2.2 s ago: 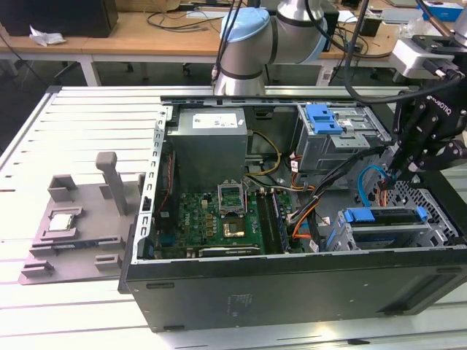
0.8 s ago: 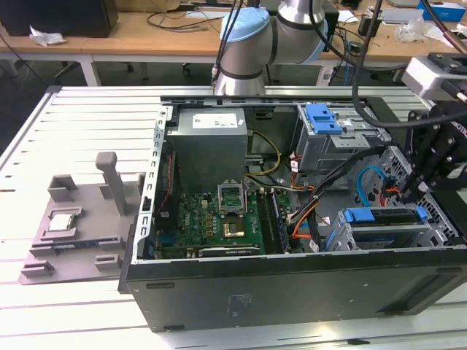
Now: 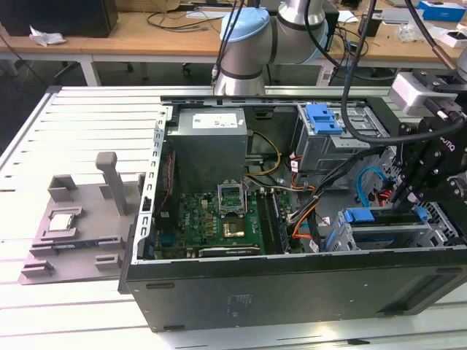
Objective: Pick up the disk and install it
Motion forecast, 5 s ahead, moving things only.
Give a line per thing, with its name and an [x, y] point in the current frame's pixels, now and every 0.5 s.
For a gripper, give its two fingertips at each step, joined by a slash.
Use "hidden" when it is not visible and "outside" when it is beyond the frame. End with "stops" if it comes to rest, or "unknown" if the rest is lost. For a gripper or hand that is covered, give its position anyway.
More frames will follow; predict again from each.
black Robotiq gripper: [393, 206]/[398, 212] [393, 206]/[397, 212] [392, 207]/[397, 213] [392, 207]/[397, 213] [394, 202]/[399, 208] [396, 197]/[400, 203] [398, 192]/[403, 198] [402, 188]/[406, 193] [406, 183]/[410, 189] [406, 183]/[410, 189] [404, 179]/[411, 190]

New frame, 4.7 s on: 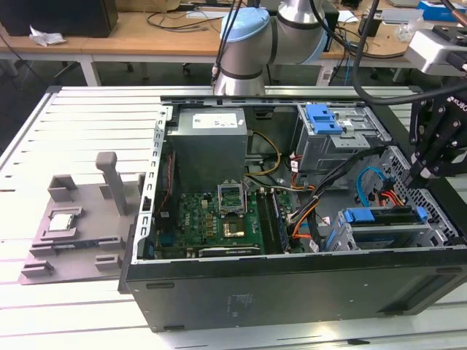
blue SATA data cable: [371, 182] [371, 182] [371, 182] [371, 182] [371, 182] [371, 183] [371, 184] [372, 188] [373, 192] stops
black Robotiq gripper: [406, 183]/[410, 189] [402, 177]/[411, 191] [393, 174]/[405, 192] [379, 174]/[389, 191] [378, 176]/[386, 190] [378, 180]/[383, 190] [379, 185]/[382, 191] [382, 195]/[386, 201] [381, 205]/[384, 211] stops

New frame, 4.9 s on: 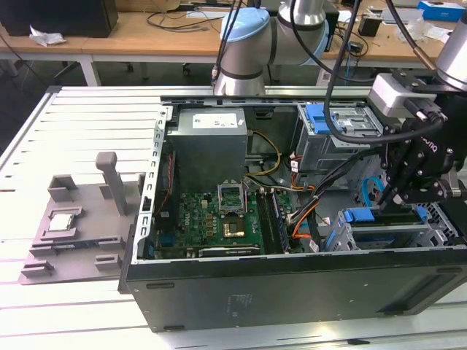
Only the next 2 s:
black Robotiq gripper: [379, 208]/[383, 214] [381, 208]/[385, 214] [382, 208]/[386, 214] [390, 193]/[394, 199] [397, 177]/[401, 183]

